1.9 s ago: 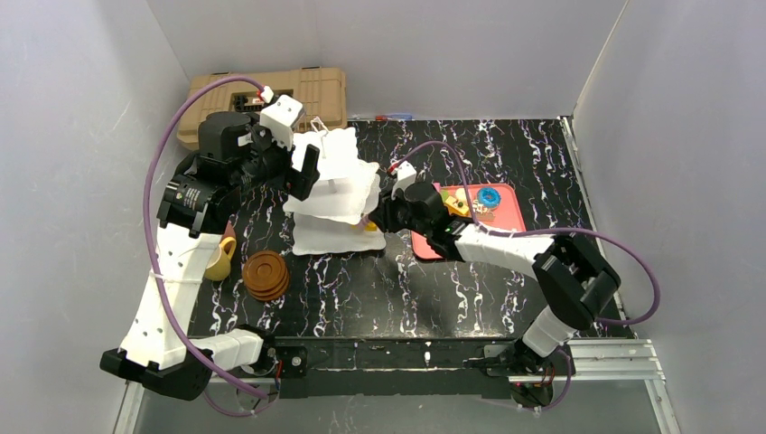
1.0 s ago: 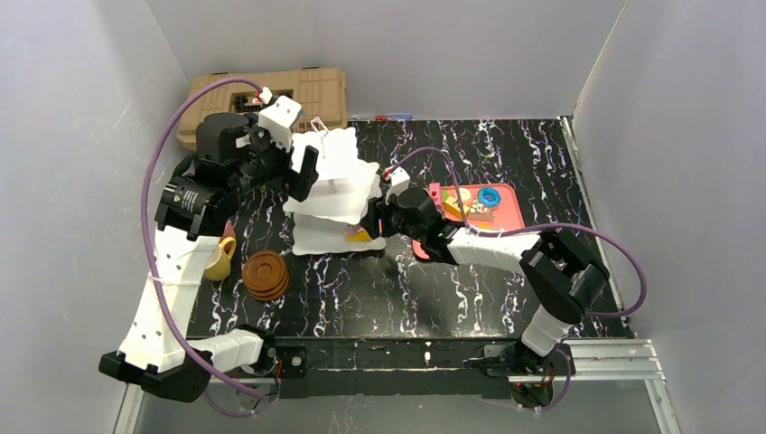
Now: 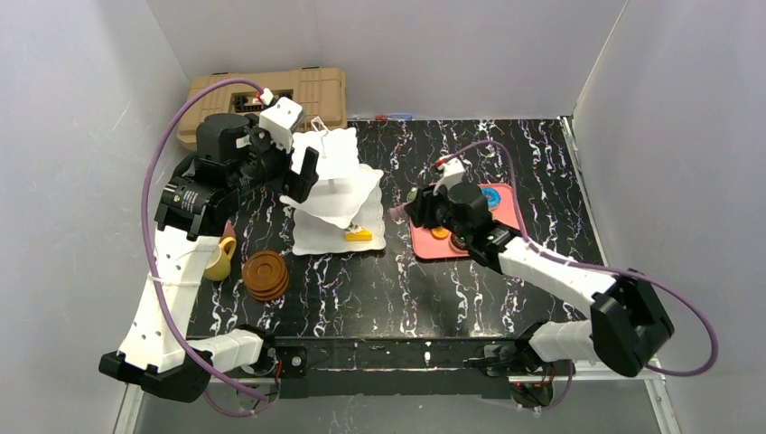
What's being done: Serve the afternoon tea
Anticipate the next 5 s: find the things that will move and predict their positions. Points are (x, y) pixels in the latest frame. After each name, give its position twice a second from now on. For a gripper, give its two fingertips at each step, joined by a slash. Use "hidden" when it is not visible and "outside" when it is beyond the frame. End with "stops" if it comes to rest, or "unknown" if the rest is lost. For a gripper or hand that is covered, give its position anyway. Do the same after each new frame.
chocolate swiss roll: hidden (432, 219) (432, 218) (430, 218) (420, 206) (400, 188) (370, 178) (356, 178) stops
pink-tipped tongs: (414, 203) (444, 207) (449, 211) (450, 211) (444, 197) (427, 178) (394, 163) (375, 159) (375, 159) (392, 177) (407, 212)
robot's right gripper: (406, 206)/(419, 202) (443, 205)/(458, 204) (443, 214)/(460, 213) (443, 210)/(451, 209) (446, 203)/(447, 203) (426, 176)/(426, 176) (385, 169)/(385, 169) (371, 161)/(377, 160) (365, 161)/(379, 157) (388, 161)/(403, 155) (443, 196)/(459, 193)

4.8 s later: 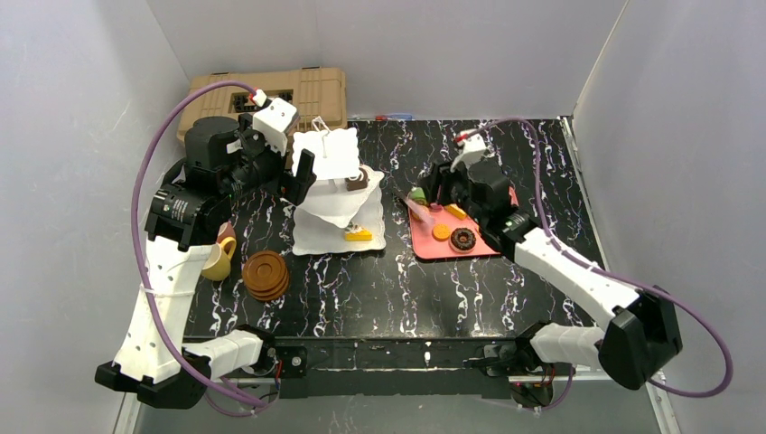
pink-tipped tongs: (414, 207) (397, 219) (398, 221) (397, 219) (392, 214) (390, 200) (400, 169) (400, 151) (383, 155) (376, 158) (373, 159)
robot's left gripper: (277, 152)/(316, 175) (279, 153)/(317, 176) (280, 154)/(317, 178) (278, 157)/(316, 181) (278, 159)/(316, 183) (280, 160)/(317, 185) (296, 170)/(329, 196) (343, 173)/(366, 200) (369, 164)/(380, 173) (373, 166)/(376, 169) (367, 170)/(375, 179)
robot's right gripper: (420, 179)/(436, 175) (438, 202)/(454, 199) (394, 207)/(409, 205) (372, 213)/(384, 211) (375, 218)/(385, 216) (382, 215)/(383, 215) (397, 191)/(398, 191) (391, 172)/(392, 172) (374, 179)/(375, 178) (359, 184)/(359, 183) (358, 183)/(358, 182)

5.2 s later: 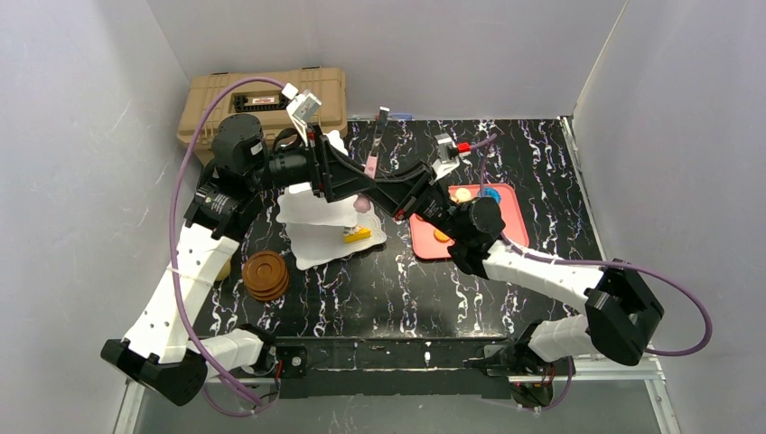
pink-tipped tongs: (372, 159) (374, 175) (376, 176) (385, 169) (387, 166) (387, 165) (389, 167) (390, 167) (388, 165) (382, 163) (387, 168)
robot's left gripper: (367, 170)/(376, 181) (370, 175)/(370, 176) (368, 176)/(370, 178) (357, 179)/(366, 198) (359, 199)/(359, 201) stops
robot's right gripper: (356, 181)/(356, 180) (349, 189)/(349, 184) (356, 186)/(356, 184) (365, 174)/(365, 174) (366, 177)/(366, 176) (389, 193)/(389, 176) (380, 168)/(375, 154) (383, 184)/(373, 168) (382, 175)/(371, 152) (360, 176)/(354, 158) (354, 175)/(353, 164)

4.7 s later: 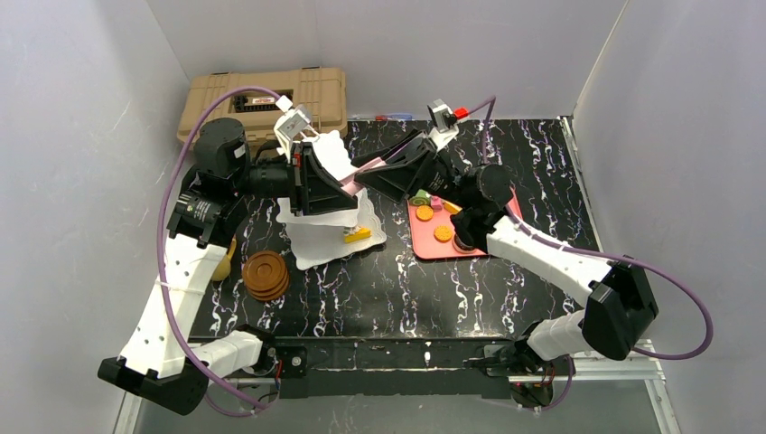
pink-tipped tongs: (379, 164) (394, 171) (408, 179) (450, 208) (448, 212) (446, 212) (444, 212) (442, 210) (440, 208) (436, 203) (433, 193)
robot's left gripper: (358, 201)/(359, 202) (355, 195)/(358, 210) (344, 182)/(356, 208) (337, 179)/(354, 204) (336, 178)/(354, 203) (334, 177)/(353, 201) (334, 175)/(353, 200) (333, 174)/(352, 199) (333, 174)/(352, 199) (332, 173)/(351, 198) (337, 190)/(354, 214)
robot's right gripper: (355, 174)/(352, 160) (356, 177)/(357, 166) (386, 175)/(396, 167) (437, 203)/(447, 200) (438, 206)/(448, 203) (438, 210)/(452, 207) (435, 210)/(453, 206) (434, 212)/(452, 208) (433, 211)/(449, 207) (435, 206)/(446, 204) (432, 191)/(443, 189)

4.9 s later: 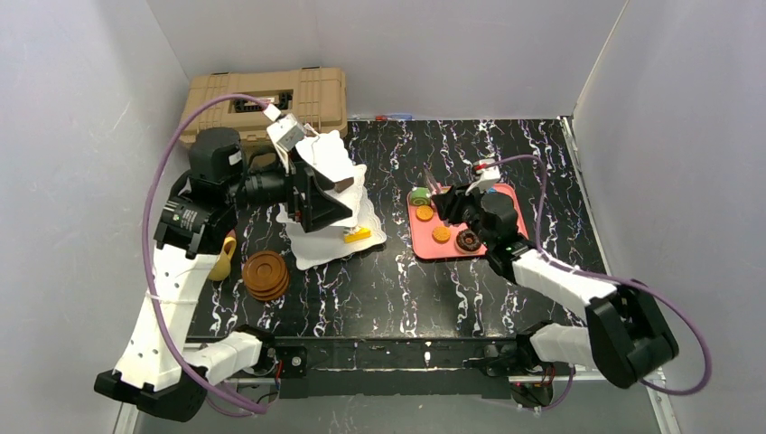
pink-tipped tongs: (436, 197) (425, 199) (408, 193) (385, 184) (384, 189) (398, 188) (419, 190) (439, 193) stops
robot's left gripper: (335, 185)/(353, 209) (352, 171)/(369, 184) (370, 156)/(387, 167) (376, 153)/(394, 168) (385, 157)/(402, 177) (369, 142)/(394, 173) (335, 139)/(366, 171) (332, 152)/(362, 183) (324, 153)/(355, 184) stops
robot's right gripper: (434, 195)/(445, 193) (413, 182)/(419, 178) (398, 178)/(401, 173) (375, 186)/(379, 181) (363, 195)/(368, 189) (388, 184)/(397, 179) (428, 191)/(442, 187) (436, 183)/(450, 180) (432, 173)/(447, 171) (432, 173)/(446, 170) (434, 180)/(448, 177)

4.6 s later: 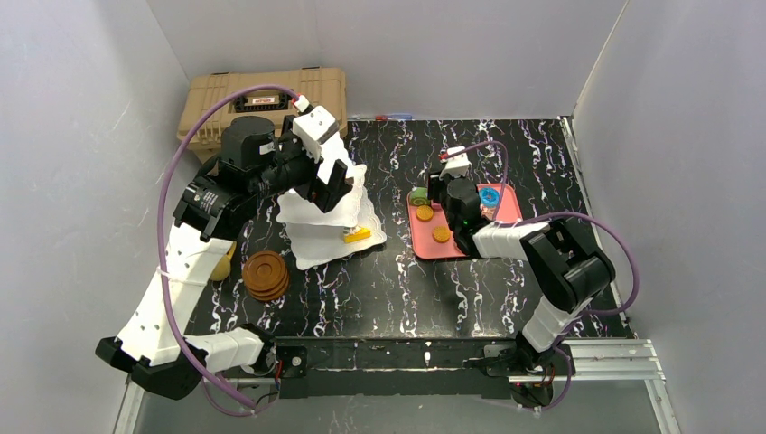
pink cake slice: (436, 198) (437, 197) (434, 196) (403, 195) (371, 194) (345, 193) stops
pink-tipped tongs: (440, 192) (443, 192) (442, 192) (416, 190) (389, 188) (367, 186) (367, 187) (387, 182) (416, 179) (436, 184) (434, 188)
robot's left gripper: (322, 156)/(352, 186) (322, 156)/(352, 185) (322, 156)/(352, 185) (294, 144)/(330, 166) (284, 142)/(321, 162) stops
robot's right gripper: (432, 174)/(446, 171) (437, 182)/(448, 181) (437, 173)/(446, 171) (381, 175)/(390, 170) (355, 178)/(364, 174) (348, 178)/(356, 174) (344, 178)/(362, 171) (360, 174)/(377, 166) (411, 172)/(428, 168) (427, 180)/(443, 176) (419, 178)/(434, 173)

